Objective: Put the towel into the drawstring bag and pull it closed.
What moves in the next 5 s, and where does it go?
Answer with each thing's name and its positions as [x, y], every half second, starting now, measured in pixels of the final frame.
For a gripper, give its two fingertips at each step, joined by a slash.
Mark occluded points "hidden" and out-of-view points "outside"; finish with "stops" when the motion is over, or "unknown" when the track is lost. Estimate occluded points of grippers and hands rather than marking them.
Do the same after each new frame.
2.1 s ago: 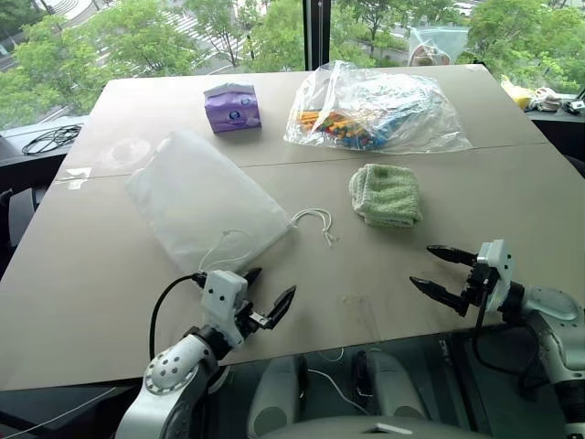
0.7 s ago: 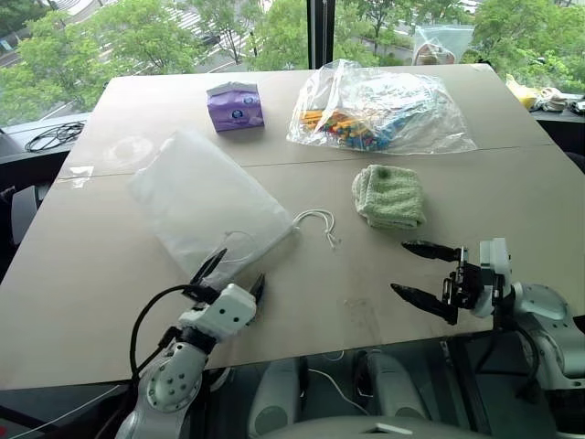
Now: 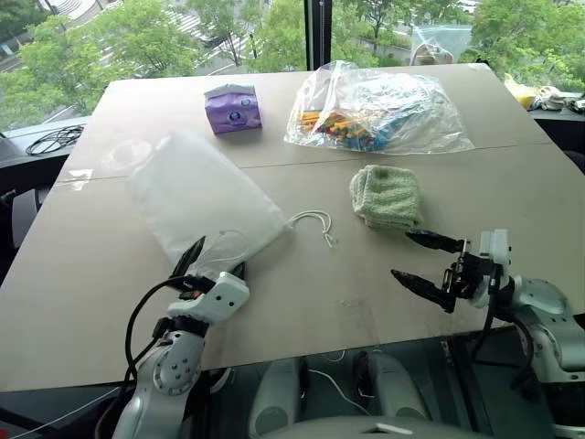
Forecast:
white drawstring bag: [203, 201] [202, 191] [200, 182] [196, 176] [197, 176] [202, 175] stops
folded green towel: [387, 197] [388, 197] [388, 196] [388, 196] [367, 190] [362, 190] [352, 188] [344, 186] [348, 185] [347, 187] [339, 189]
left gripper: [205, 236]/[245, 260] [193, 228]/[207, 240] [184, 200]/[189, 206] [175, 166]/[178, 169] [176, 160]/[179, 164] [184, 159]/[186, 163] [186, 161]/[189, 164] [190, 162]/[192, 165] [191, 161]/[194, 165] [191, 161]/[193, 165] [198, 161]/[201, 165]
right gripper: [405, 232]/[391, 271] [404, 228]/[388, 262] [411, 210]/[388, 239] [421, 185]/[389, 205] [378, 186]/[362, 200] [366, 185]/[363, 188] [371, 176]/[368, 180] [374, 170]/[366, 176] [360, 176]/[346, 186] [352, 185]/[347, 190] [347, 194]/[342, 198]

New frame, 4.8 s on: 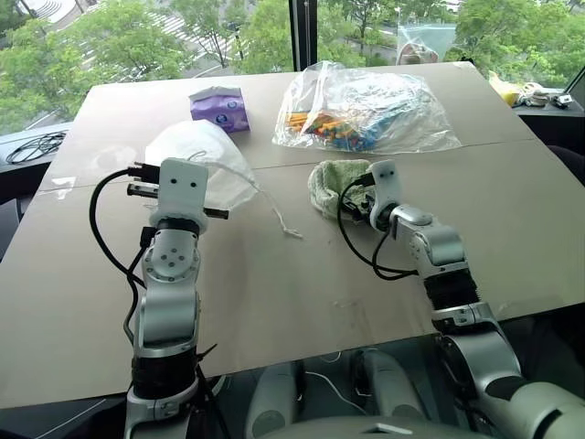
white drawstring bag: [198, 172] [216, 171] [234, 171] [265, 172] [273, 174] [278, 174] [279, 166] [274, 140] [283, 162] [275, 171] [306, 176]
folded green towel: [342, 189] [335, 189] [329, 189] [299, 217] [292, 211] [289, 215] [289, 213] [301, 191] [321, 184] [306, 179] [327, 176]
left gripper: [190, 162]/[193, 166] [210, 161]/[213, 164] [229, 159]/[234, 162] [254, 149]/[257, 153] [269, 154]/[271, 158] [278, 158]/[281, 162] [281, 162]/[283, 165] [278, 168]/[280, 171] [297, 177]/[299, 180] [306, 167]/[308, 170] [326, 164]/[329, 166]
right gripper: [350, 194]/[345, 198] [342, 193]/[338, 197] [334, 192]/[331, 195] [304, 221]/[300, 223] [295, 215]/[292, 218] [294, 222]/[291, 224] [296, 216]/[293, 220] [306, 190]/[302, 194] [326, 181]/[322, 184] [299, 185]/[294, 190] [329, 172]/[322, 183]

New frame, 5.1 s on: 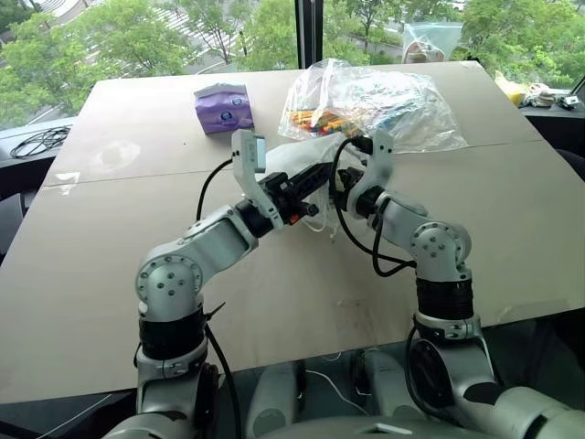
white drawstring bag: [313, 177] [331, 172] [332, 187] [335, 187] [336, 186] [335, 186] [342, 171] [344, 174] [342, 180] stops
folded green towel: [331, 176] [328, 170] [332, 177] [332, 177] [332, 178] [332, 178] [336, 173] [342, 173] [346, 180] stops
left gripper: [330, 163]/[333, 166] [309, 138]/[312, 141] [324, 142]/[327, 145] [318, 139]/[320, 141] [315, 138]/[318, 141] [312, 137]/[315, 140] [311, 144]/[314, 146] [285, 152]/[311, 147] [294, 168]/[303, 166] [294, 225]/[321, 239] [310, 223]/[332, 237]
right gripper: [335, 169]/[327, 181] [333, 171]/[306, 179] [297, 157]/[282, 174] [387, 208]/[366, 236] [388, 219]/[373, 242] [380, 202]/[375, 210] [432, 113]/[428, 117] [431, 114]/[427, 118] [430, 116]/[425, 120] stops

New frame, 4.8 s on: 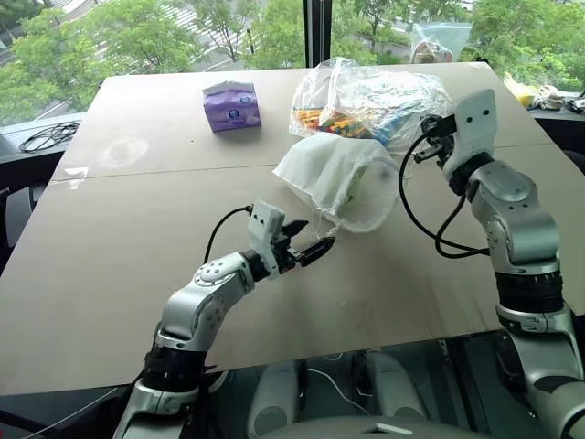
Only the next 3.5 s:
white drawstring bag: [339, 181] [339, 181] [339, 181] [339, 171] [327, 146] [323, 146] [330, 174] [333, 187]
folded green towel: [345, 181] [345, 181] [345, 181] [338, 177] [329, 159] [325, 159] [332, 179] [335, 189]
left gripper: [308, 221]/[335, 238] [314, 226]/[329, 237] [311, 217]/[317, 222] [253, 174]/[257, 177] [147, 129]/[151, 131] [101, 126]/[106, 127] [181, 150]/[197, 159] [232, 170]/[259, 191]
right gripper: [426, 117]/[421, 121] [426, 117]/[421, 121] [426, 117]/[421, 121] [456, 106]/[452, 110] [492, 99]/[488, 102] [510, 117]/[506, 120] [448, 157]/[437, 174] [410, 177]/[388, 204]

